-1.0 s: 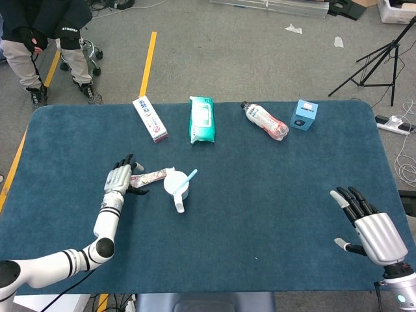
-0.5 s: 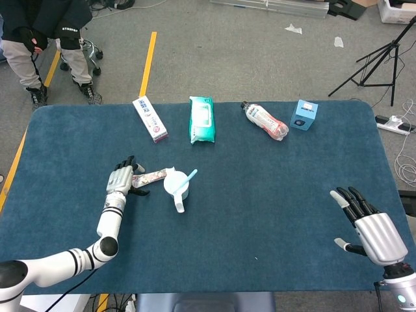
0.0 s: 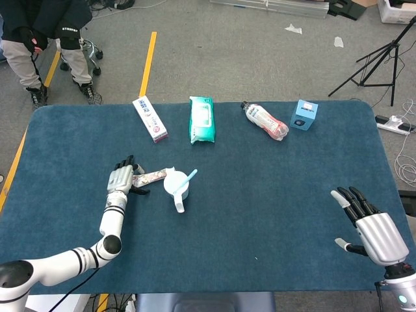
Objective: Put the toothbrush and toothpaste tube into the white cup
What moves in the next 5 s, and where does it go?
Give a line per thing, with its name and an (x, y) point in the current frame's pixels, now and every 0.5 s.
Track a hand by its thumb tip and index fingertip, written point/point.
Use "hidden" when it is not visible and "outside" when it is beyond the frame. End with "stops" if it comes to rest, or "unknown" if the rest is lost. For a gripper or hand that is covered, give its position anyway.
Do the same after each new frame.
patterned toothpaste tube: (152, 177) (152, 177) (151, 178) (143, 181) (128, 182) (124, 184) (122, 186) (119, 186) (118, 178) (118, 173) (131, 170)
left robot hand: (150, 191)/(144, 174) (148, 190)/(143, 176) (145, 189)/(141, 178) (136, 191)/(133, 179) (122, 191)/(117, 179) (120, 190)/(115, 179) (118, 191)/(114, 179) (117, 190)/(112, 178) (114, 182)/(111, 170) (115, 178)/(112, 165) (128, 175)/(125, 162)

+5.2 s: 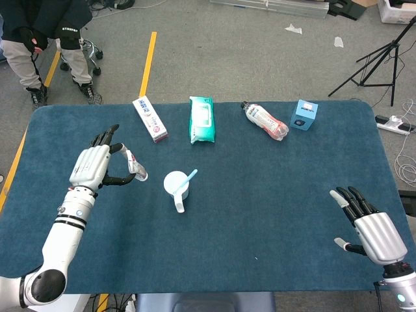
patterned toothpaste tube: (137, 169) (159, 167) (170, 170) (173, 173) (173, 177) (175, 181) (174, 185) (174, 182) (174, 178) stops
left robot hand: (135, 174)/(131, 161) (158, 175)/(153, 159) (169, 178)/(165, 162) (173, 181)/(168, 166) (172, 184)/(168, 170) (174, 189)/(171, 175) (172, 190)/(169, 178) (170, 189)/(167, 171) (162, 189)/(159, 159) (144, 189)/(140, 154) (105, 198)/(101, 164)

